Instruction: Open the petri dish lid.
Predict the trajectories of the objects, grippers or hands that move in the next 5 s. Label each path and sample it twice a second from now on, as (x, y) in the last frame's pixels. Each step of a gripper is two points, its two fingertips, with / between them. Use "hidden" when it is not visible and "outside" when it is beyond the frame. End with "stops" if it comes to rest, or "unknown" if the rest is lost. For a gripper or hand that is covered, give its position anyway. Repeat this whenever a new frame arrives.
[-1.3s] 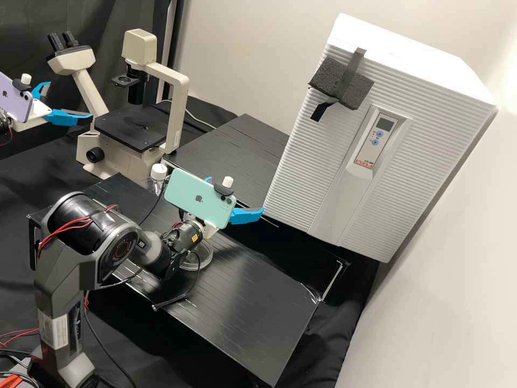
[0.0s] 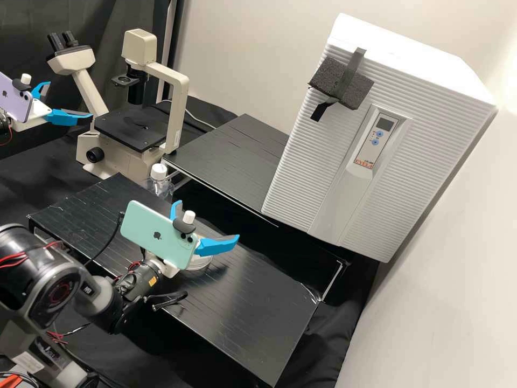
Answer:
robot's right gripper: (234, 243)/(177, 207) (230, 235)/(169, 200) (229, 236)/(168, 205) (221, 239)/(158, 211) (222, 245)/(159, 217) (218, 247)/(165, 224) (219, 248)/(165, 224) (221, 248)/(168, 222) (224, 243)/(161, 216) (228, 248)/(166, 221) (228, 254)/(166, 227)

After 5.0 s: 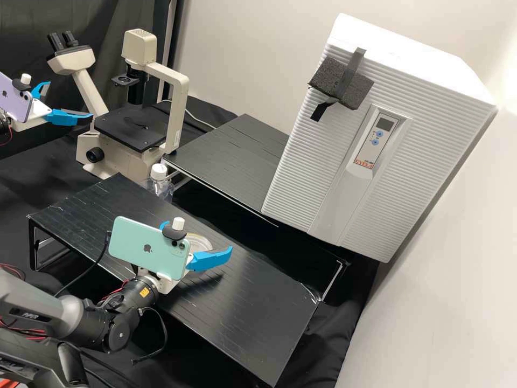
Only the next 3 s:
clear petri dish lid: (192, 250) (192, 250) (192, 250) (192, 250) (193, 249) (206, 245) (239, 276)
robot's right gripper: (228, 254)/(166, 227) (227, 257)/(164, 231) (222, 253)/(168, 230) (223, 253)/(169, 229) (224, 253)/(170, 229) (234, 255)/(181, 226) (269, 304)/(232, 253)

